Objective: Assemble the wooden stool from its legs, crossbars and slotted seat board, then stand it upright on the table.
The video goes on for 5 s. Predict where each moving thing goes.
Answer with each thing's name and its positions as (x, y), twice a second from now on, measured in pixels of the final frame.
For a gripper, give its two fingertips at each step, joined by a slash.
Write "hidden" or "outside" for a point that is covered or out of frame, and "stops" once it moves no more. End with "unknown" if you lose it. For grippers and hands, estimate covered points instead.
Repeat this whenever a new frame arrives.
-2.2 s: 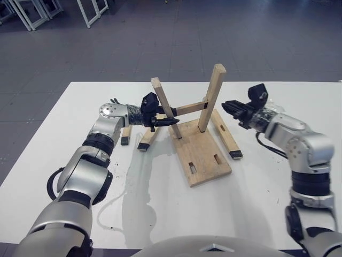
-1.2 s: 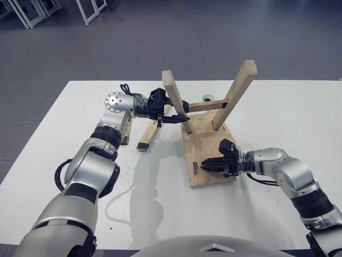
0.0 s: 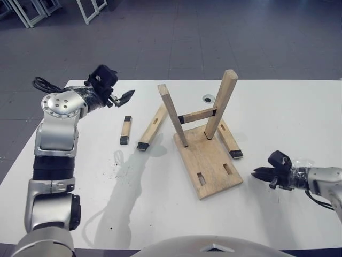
wooden stool seat with two legs and crossbar: (204, 142) (185, 145) (185, 145) (185, 145) (186, 146) (187, 146) (197, 146) (202, 145) stops
short wooden crossbar with black ends: (126, 131) (126, 131) (126, 131) hidden (126, 131) (127, 132) (128, 132) (128, 132) (130, 131) (131, 133) (139, 127)
left gripper: (135, 90)/(117, 74) (135, 36)/(102, 29) (179, 31)/(148, 22) (183, 52)/(156, 47) outside outside (172, 179)/(168, 159) (135, 145)/(121, 139) (132, 137)/(123, 137) (133, 139)/(127, 139) (140, 139)/(134, 138)
right gripper: (251, 174)/(254, 170) (223, 177)/(226, 172) (190, 170)/(192, 165) (191, 168)/(193, 164) (193, 168)/(195, 164) (201, 162)/(203, 158) (204, 157)/(206, 153) (214, 151)/(217, 148) (216, 151)/(219, 148) (215, 145)/(219, 142) (204, 126)/(210, 122)

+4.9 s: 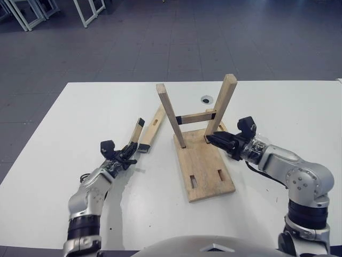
short wooden crossbar with black ends: (135, 135) (153, 94) (178, 105) (184, 109) (203, 111) (221, 114) (235, 119) (246, 125) (256, 132) stops
slotted wooden leg: (225, 133) (225, 133) (225, 133) (225, 133) (225, 134) (225, 134) (231, 138) (240, 144) (250, 150) stops
left gripper: (137, 143)/(133, 142) (150, 123)/(142, 122) (174, 127)/(166, 125) (179, 130)/(172, 126) (170, 135)/(160, 132) (160, 140)/(147, 138) (156, 143)/(143, 142) stops
right gripper: (206, 136)/(213, 132) (196, 88)/(198, 80) (185, 77)/(190, 87) (187, 78)/(186, 82) (204, 86)/(206, 88) (221, 95)/(225, 94) (233, 105)/(239, 101) (242, 115)/(249, 109) (251, 126)/(260, 118) (256, 109)/(265, 105) (261, 93)/(271, 92)

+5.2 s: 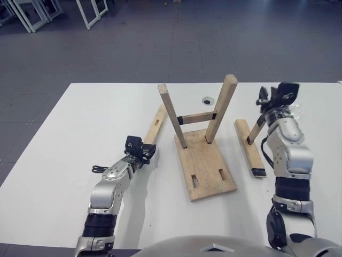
short wooden crossbar with black ends: (256, 129) (254, 130) (260, 123) (261, 103) (239, 85) (217, 66) (207, 71) (201, 88) (200, 130) (201, 142) (203, 147)
slotted wooden leg: (155, 127) (156, 128) (156, 129) (158, 129) (161, 129) stops
slotted wooden leg: (250, 148) (250, 148) (253, 142) (244, 124) (205, 110) (167, 95) (155, 101) (153, 115) (162, 142) (167, 151) (172, 155)
left gripper: (156, 145)/(143, 143) (155, 150)/(140, 148) (157, 151)/(142, 149) (164, 148)/(152, 145) (176, 144)/(167, 137) (187, 139)/(183, 129) (184, 128)/(176, 121) (179, 125)/(167, 119) (185, 154)/(175, 141) (188, 163)/(178, 148) (190, 167)/(180, 152)
right gripper: (262, 86)/(273, 87) (267, 123)/(287, 122) (250, 158)/(268, 157) (247, 144)/(263, 142) (225, 145)/(238, 137) (202, 145)/(213, 132) (195, 152)/(204, 137) (198, 155)/(205, 140) (224, 137)/(233, 129) (225, 139)/(235, 132) (221, 145)/(231, 139)

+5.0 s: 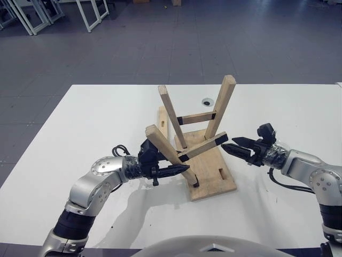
wooden stool seat with two legs and crossbar: (203, 145) (203, 138) (199, 137) (195, 138) (197, 138) (198, 138) (196, 138) (190, 137) (178, 141) stops
short wooden crossbar with black ends: (203, 147) (206, 153) (208, 156) (215, 155) (232, 147) (242, 143) (238, 144) (224, 146) (179, 165) stops
slotted wooden leg: (163, 129) (163, 129) (163, 129) (162, 129) (160, 130) (158, 130) (152, 132) (130, 124) (116, 76) (187, 38) (223, 49)
slotted wooden leg: (172, 155) (173, 154) (175, 158) (186, 162) (212, 163) (228, 163) (220, 164) (203, 162) (143, 166) stops
left gripper: (190, 167)/(180, 152) (190, 167)/(186, 152) (182, 176)/(181, 160) (172, 179)/(168, 164) (167, 161)/(155, 150) (167, 147)/(151, 140) (157, 146)/(145, 144) (133, 140)/(121, 140) (116, 103)/(102, 104) (159, 85)/(148, 79) (174, 107)/(164, 97)
right gripper: (221, 145)/(231, 139) (223, 145)/(234, 140) (218, 157)/(229, 147) (218, 169)/(227, 152) (234, 169)/(240, 148) (243, 169)/(246, 146) (228, 149)/(243, 142) (237, 154)/(253, 143) (230, 116)/(240, 113) (213, 39)/(200, 54) (203, 52)/(195, 60)

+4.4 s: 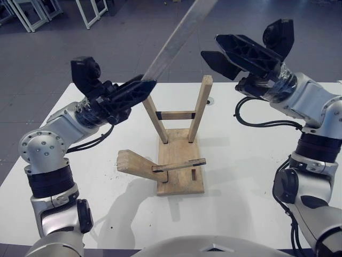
wooden stool seat with two legs and crossbar: (178, 141) (178, 141) (178, 141) (178, 141) (178, 141) (180, 141) (185, 130) (191, 123) (195, 122) (200, 121) (199, 120)
short wooden crossbar with black ends: (179, 165) (179, 165) (179, 165) (179, 165) (179, 165) (182, 163) (185, 147) (188, 136) (189, 134) stops
slotted wooden leg: (180, 36) (216, 47) (238, 52) (246, 112) (240, 153) (233, 155) (222, 145) (216, 137) (217, 136) stops
slotted wooden leg: (143, 166) (143, 166) (143, 166) (143, 166) (143, 166) (146, 165) (152, 145) (156, 130) (159, 127) (161, 123) (160, 122)
left gripper: (157, 81)/(145, 75) (171, 103)/(161, 94) (172, 108)/(167, 99) (149, 103)/(146, 97) (140, 106)/(135, 102) (144, 109)/(137, 105) (122, 80)/(113, 78) (130, 73)/(119, 70) (166, 93)/(154, 87) (202, 113)/(190, 104) (205, 104)/(191, 96)
right gripper: (215, 36)/(201, 52) (205, 49)/(196, 59) (216, 49)/(210, 56) (228, 116)/(225, 111) (221, 165)/(219, 150) (213, 168)/(212, 151) (205, 157)/(208, 142) (200, 148)/(206, 134) (201, 146)/(207, 132) (202, 144)/(208, 130) (201, 143)/(207, 129)

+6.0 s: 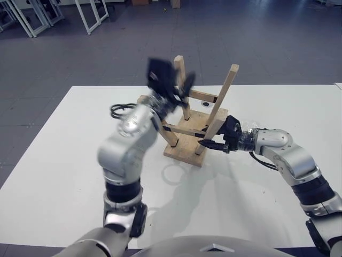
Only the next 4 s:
wooden stool seat with two legs and crossbar: (196, 120) (202, 123) (207, 125) (189, 124) (189, 125) (189, 125) (189, 125) (188, 124) (185, 124)
short wooden crossbar with black ends: (185, 131) (199, 137) (207, 140) (189, 141) (185, 142) (185, 143) (185, 143) (184, 139) (173, 139)
slotted wooden leg: (212, 132) (228, 134) (238, 137) (218, 135) (215, 139) (215, 140) (214, 140) (213, 136) (200, 139)
slotted wooden leg: (158, 121) (170, 129) (177, 134) (158, 137) (153, 135) (153, 136) (154, 136) (153, 133) (143, 130)
left gripper: (194, 73)/(176, 69) (183, 113)/(168, 106) (179, 143)/(168, 135) (141, 162)/(131, 155) (148, 161)/(137, 154) (148, 162)/(138, 155) (149, 162)/(138, 156) (150, 161)/(140, 155) (144, 161)/(134, 155)
right gripper: (197, 141)/(204, 128) (213, 146)/(215, 132) (222, 149)/(223, 135) (205, 148)/(205, 134) (219, 160)/(221, 137) (200, 137)/(207, 120) (181, 115)/(194, 103) (222, 23)/(233, 20) (205, 117)/(213, 106)

